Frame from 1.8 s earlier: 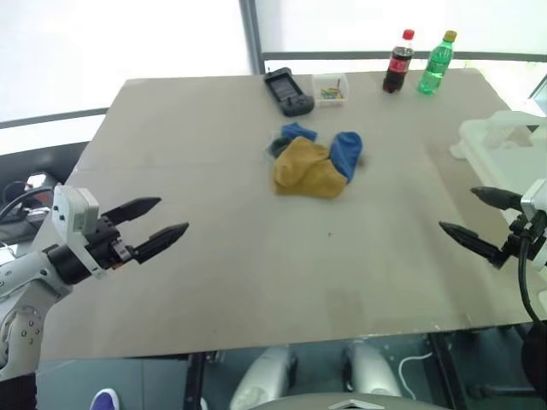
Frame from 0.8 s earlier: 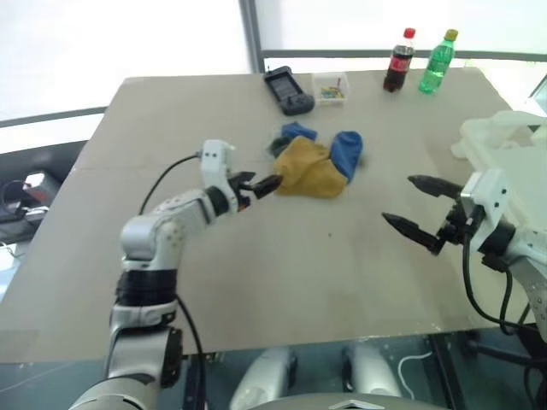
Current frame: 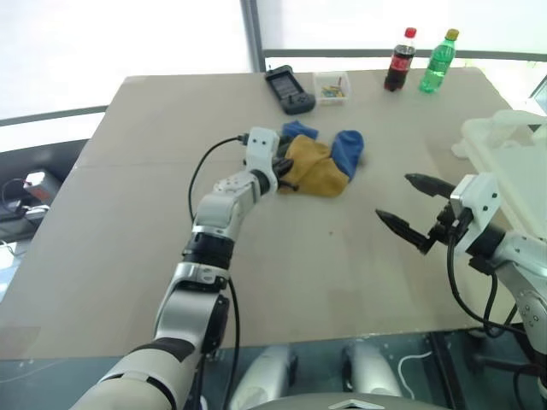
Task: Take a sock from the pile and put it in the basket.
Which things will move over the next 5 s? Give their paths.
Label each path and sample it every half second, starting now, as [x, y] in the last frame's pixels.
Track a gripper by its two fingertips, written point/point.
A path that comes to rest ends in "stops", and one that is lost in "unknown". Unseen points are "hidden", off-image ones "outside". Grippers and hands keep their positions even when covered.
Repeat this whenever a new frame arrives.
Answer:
mustard yellow sock: [300, 161] [295, 172] [282, 204] [277, 212] [277, 211] [283, 205] [290, 199] [283, 202] [272, 197] [269, 180] [266, 181]
mustard yellow sock: [316, 175] [314, 182] [305, 212] [295, 227] [290, 232] [293, 227] [296, 222] [291, 228] [278, 223] [267, 200] [267, 198]
left gripper: [288, 161]/[293, 161] [285, 176]/[290, 177] [268, 208]/[272, 210] [257, 214]/[262, 217] [253, 210]/[257, 212] [259, 208]/[265, 211] [265, 206]/[272, 210] [262, 206]/[266, 208] [251, 199]/[255, 201] [243, 180]/[248, 182] [236, 181]/[245, 184]
right gripper: [405, 176]/[375, 210] [406, 177]/[377, 212] [405, 179]/[376, 214] [403, 182]/[376, 217] [397, 186]/[371, 222] [373, 196]/[348, 231] [348, 205]/[326, 241] [352, 206]/[329, 242] [359, 206]/[336, 241] [361, 205]/[338, 240] [365, 202]/[341, 237]

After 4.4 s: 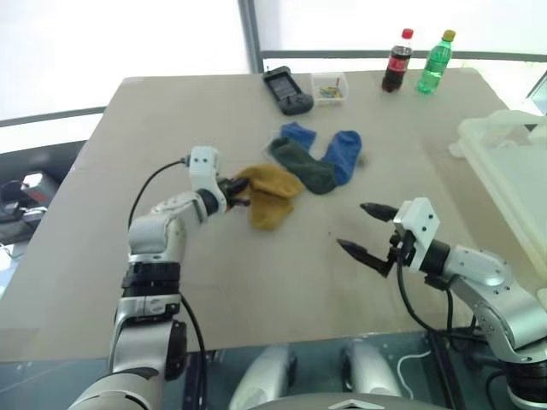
mustard yellow sock: [269, 180] [267, 181] [265, 182] [272, 202] [286, 235] [295, 252] [311, 252] [318, 249] [314, 252] [306, 258] [302, 260]
left gripper: [244, 179]/[249, 181] [237, 181]/[246, 183] [230, 182]/[243, 186] [244, 202]/[249, 204] [257, 232]/[262, 235] [262, 244]/[270, 249] [260, 240]/[278, 253] [260, 230]/[282, 251] [276, 224]/[295, 247] [268, 235]/[281, 250] [266, 246]/[272, 254]
right gripper: [360, 205]/[337, 240] [364, 203]/[341, 238] [368, 200]/[344, 235] [374, 202]/[349, 236] [382, 205]/[356, 239] [356, 222]/[338, 249] [328, 242]/[323, 254] [338, 247]/[336, 250] [339, 240]/[332, 256] [340, 236]/[330, 262] [335, 252]/[330, 262]

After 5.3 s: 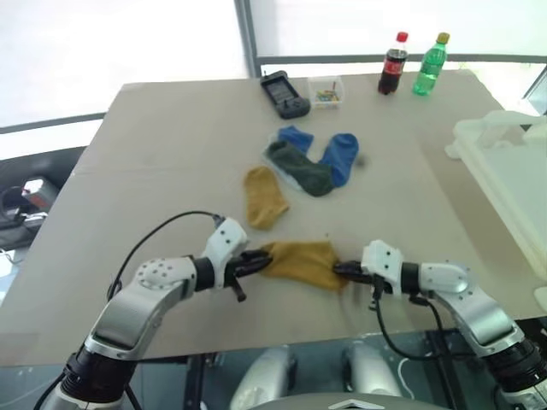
mustard yellow sock: [264, 197] [264, 197] [262, 197] [255, 198] [256, 201] [298, 216] [309, 217] [308, 216] [299, 213] [300, 220] [311, 220]
left gripper: [268, 253]/[273, 258] [252, 244]/[265, 258] [190, 220]/[216, 244] [177, 225]/[207, 245] [177, 231]/[207, 254] [188, 231]/[215, 255] [220, 219]/[248, 234] [271, 185]/[293, 194] [277, 189]/[285, 191] [279, 201]/[284, 202] [279, 216]/[283, 218]
right gripper: [335, 266]/[332, 269] [349, 243]/[343, 262] [328, 190]/[315, 220] [273, 198]/[269, 211] [277, 207]/[274, 210] [324, 214]/[321, 217] [335, 204]/[335, 219] [344, 204]/[335, 220] [329, 220]/[317, 233] [320, 218]/[309, 225] [337, 212]/[333, 216]

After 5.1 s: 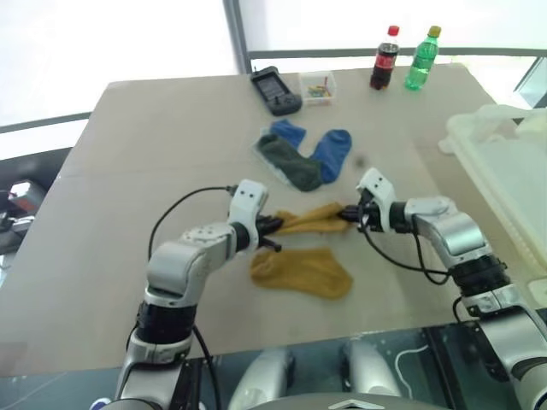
mustard yellow sock: [313, 220] [311, 230] [317, 230] [320, 227] [317, 232] [307, 248] [300, 265] [302, 275] stops
left gripper: [279, 220]/[283, 221] [264, 210]/[285, 215] [262, 209]/[280, 213] [278, 216]/[285, 219] [277, 220]/[281, 223] [264, 230]/[268, 233] [254, 246]/[258, 249] [252, 251]/[261, 258] [251, 228]/[264, 242] [252, 246]/[264, 259] [252, 264]/[267, 278]
right gripper: [340, 211]/[338, 214] [343, 216]/[334, 235] [359, 222]/[347, 236] [356, 229]/[348, 235] [353, 234]/[348, 239] [350, 249]/[344, 255] [346, 269]/[338, 276] [348, 272]/[336, 288] [352, 241]/[338, 267] [347, 244]/[334, 272] [341, 250]/[330, 278]

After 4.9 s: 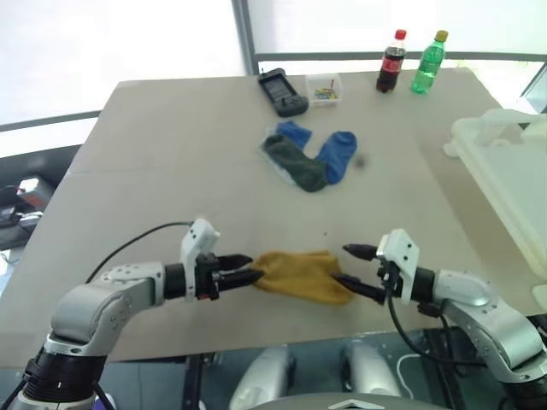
mustard yellow sock: [303, 278] [305, 278] [306, 277] [308, 277] [307, 276] [303, 276] [302, 275] [312, 272] [327, 278] [337, 275] [337, 273]
mustard yellow sock: [303, 275] [305, 275] [306, 274] [308, 273] [307, 273] [303, 271] [301, 270] [309, 266] [324, 272] [335, 269] [336, 267]
left gripper: [253, 260]/[264, 272] [252, 257]/[269, 274] [253, 249]/[272, 268] [253, 243]/[274, 263] [260, 247]/[275, 262] [268, 256]/[273, 259] [267, 254]/[272, 257] [294, 243]/[298, 246] [316, 257]/[320, 260] [338, 255]/[343, 257] [342, 253]/[351, 262]
right gripper: [343, 247]/[331, 275] [340, 253]/[331, 277] [338, 256]/[332, 275] [336, 264]/[333, 268] [329, 273]/[327, 277] [326, 273]/[323, 276] [323, 270]/[320, 274] [323, 269]/[320, 272] [333, 258]/[331, 261] [355, 251]/[352, 255] [356, 250]/[354, 254]

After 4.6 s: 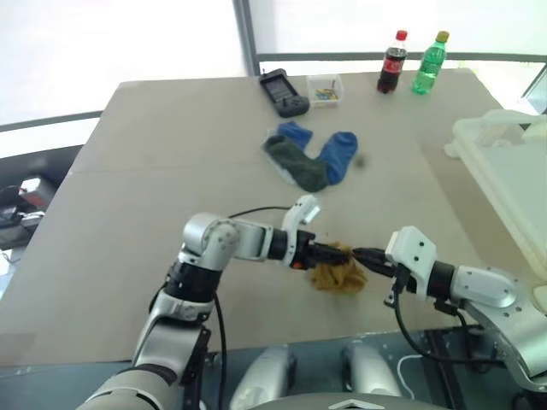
mustard yellow sock: [338, 273] [337, 272] [335, 272] [336, 271] [337, 270] [337, 268] [341, 266] [346, 263] [392, 230] [477, 173] [521, 165]
mustard yellow sock: [337, 267] [335, 267] [334, 267] [335, 266] [336, 266] [336, 264] [341, 261] [345, 258] [392, 226] [478, 170] [523, 162]
left gripper: [346, 255]/[350, 257] [341, 252]/[351, 263] [337, 250]/[351, 268] [314, 246]/[327, 272] [285, 236]/[294, 271] [264, 228]/[272, 270] [263, 230]/[271, 273] [263, 232]/[271, 275] [266, 226]/[276, 269] [272, 218]/[283, 259] [281, 194]/[295, 236]
right gripper: [354, 250]/[351, 254] [357, 250]/[354, 254] [360, 250]/[357, 255] [355, 252]/[353, 256] [349, 255]/[346, 259] [347, 243]/[341, 261] [352, 246]/[340, 262] [357, 248]/[340, 262] [400, 220]/[384, 228] [481, 166]/[471, 168] [526, 158]/[520, 160]

